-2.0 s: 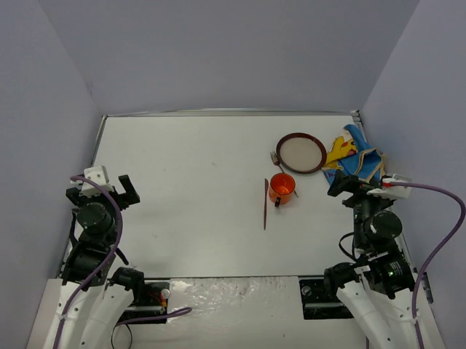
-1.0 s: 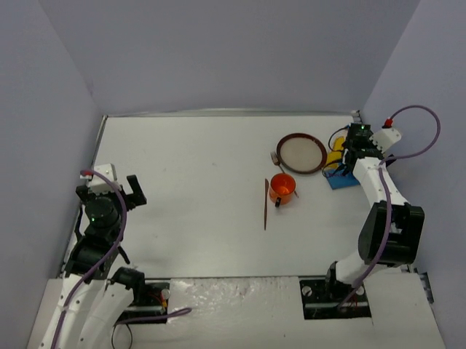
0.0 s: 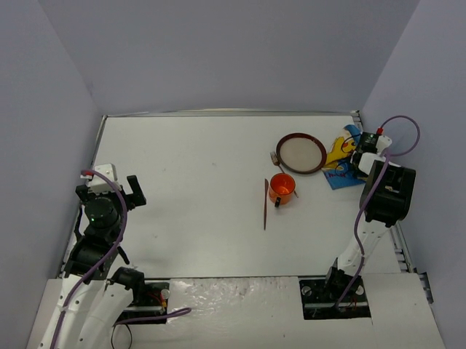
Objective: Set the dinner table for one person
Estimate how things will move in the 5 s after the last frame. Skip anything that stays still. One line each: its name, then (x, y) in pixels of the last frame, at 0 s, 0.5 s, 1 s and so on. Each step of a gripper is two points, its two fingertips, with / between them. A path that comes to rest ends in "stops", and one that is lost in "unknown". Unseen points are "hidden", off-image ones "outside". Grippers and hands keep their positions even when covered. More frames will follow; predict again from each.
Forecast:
blue Pikachu placemat: (354, 159) (352, 159) (334, 107) (208, 86) (188, 160) (186, 182) stops
robot's left gripper: (103, 188)/(135, 182) (103, 188)/(135, 182) (103, 188)/(135, 182) (101, 192)/(133, 184) (104, 205)/(133, 192) (120, 192)/(142, 176) (128, 181)/(145, 168) (131, 176)/(140, 169) (139, 172)/(140, 171) (139, 175)/(140, 174) (139, 177)/(140, 176)
robot's right gripper: (354, 164)/(363, 171) (359, 158)/(360, 159) (313, 82)/(315, 82) (216, 66)/(219, 64) (216, 201)/(218, 200) (216, 207)/(230, 197) (221, 193)/(238, 182) (223, 216)/(238, 205) (222, 225)/(236, 216) (220, 229)/(232, 222) (215, 224)/(228, 217)

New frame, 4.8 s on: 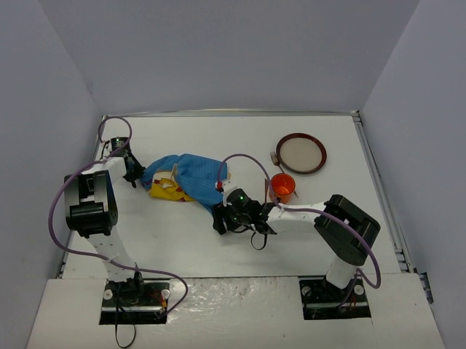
blue Pikachu placemat: (186, 181) (186, 181) (186, 181) (186, 181) (182, 178) (164, 163) (149, 157) (167, 159) (185, 161) (189, 171) (183, 180)
robot's left gripper: (139, 176)/(140, 176) (139, 177)/(139, 177) (137, 179)/(138, 179) (137, 179)/(138, 179) (127, 172)/(128, 171) (80, 96)/(81, 96) (69, 88)/(70, 87) (115, 86)/(116, 86) (127, 99)/(128, 98) (125, 168)/(125, 168) (102, 157)/(107, 154)
robot's right gripper: (215, 226)/(227, 219) (219, 221)/(233, 214) (221, 220)/(235, 214) (221, 220)/(231, 214) (229, 217)/(231, 216) (220, 172)/(221, 171) (215, 177)/(216, 176) (230, 139)/(231, 138) (225, 171)/(226, 170) (218, 236)/(220, 235) (205, 240)/(218, 227)

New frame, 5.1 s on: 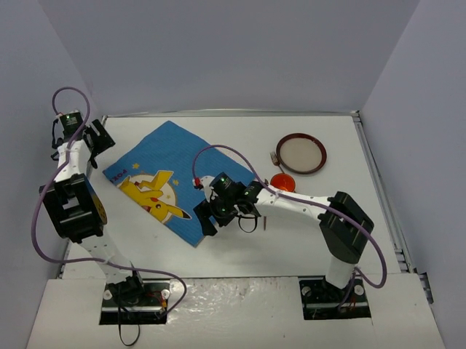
robot's left gripper: (93, 157)/(110, 146) (127, 166)/(150, 155) (163, 216)/(176, 212) (161, 222)/(169, 218) (152, 166)/(176, 159) (166, 138)/(183, 136) (172, 138)/(185, 135) (167, 129)/(179, 125) (151, 118)/(169, 112) (140, 104)/(164, 96) (157, 148)/(182, 143)
robot's right gripper: (205, 232)/(219, 218) (229, 181)/(244, 175) (233, 180)/(242, 177) (236, 177)/(246, 176) (219, 171)/(231, 166) (211, 188)/(221, 181) (209, 203)/(218, 195) (208, 203)/(218, 196) (199, 186)/(212, 176) (238, 147)/(261, 143) (291, 150)/(315, 159)

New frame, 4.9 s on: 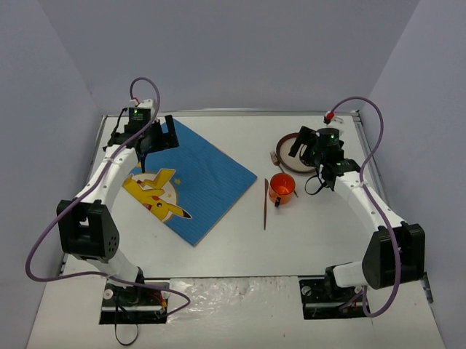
robot's left gripper: (153, 148)/(178, 142) (178, 186)/(201, 183) (170, 199)/(194, 195) (184, 134)/(204, 132) (197, 145)/(200, 144) (193, 141)/(204, 137) (168, 112)/(189, 104) (137, 178)/(164, 173) (125, 180)/(154, 175) stops
robot's right gripper: (291, 148)/(316, 157) (287, 158)/(310, 164) (284, 161)/(307, 167) (283, 162)/(306, 167) (282, 166)/(305, 171) (282, 169)/(305, 174) (301, 155)/(323, 168) (312, 161)/(329, 177) (312, 157)/(324, 169) (316, 162)/(320, 167) (317, 162)/(318, 164)

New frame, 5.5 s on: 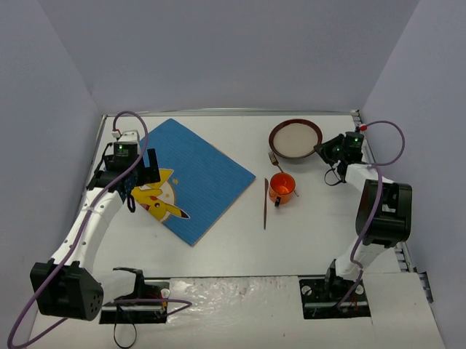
brown-rimmed plate: (296, 139) (263, 140) (218, 148) (184, 169) (180, 172) stops
orange mug: (282, 188) (282, 188) (282, 188) (282, 188) (282, 188) (282, 188) (282, 188) (282, 188) (282, 188) (281, 188) (278, 176)
robot's right gripper: (316, 147)/(317, 149) (296, 145)/(297, 146) (242, 145)/(243, 146) (205, 166)/(206, 167) (202, 169)/(203, 170) (196, 166)/(205, 172) (216, 151)/(236, 152) (262, 168)/(284, 169) (290, 180)/(305, 183) (291, 183)/(294, 184) (291, 176)/(293, 176)

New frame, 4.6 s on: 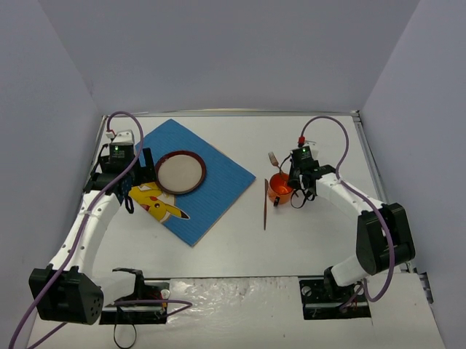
orange mug: (281, 188) (277, 174) (245, 171) (233, 169) stops
robot's left gripper: (121, 179)/(149, 173) (121, 179)/(149, 174) (121, 179)/(149, 174) (121, 179)/(149, 174) (121, 179)/(149, 174) (121, 179)/(149, 174) (121, 180)/(149, 174) (126, 179)/(155, 174) (217, 174)/(245, 183) (255, 197)/(277, 208) (258, 207)/(272, 213)
robot's right gripper: (291, 183)/(294, 183) (290, 172)/(292, 172) (255, 150)/(256, 150) (239, 158)/(241, 157) (239, 160)/(240, 159) (236, 166)/(244, 160) (258, 154)/(279, 151) (270, 191)/(290, 192) (303, 164)/(331, 174) (338, 166)/(367, 182) (336, 170)/(366, 186)

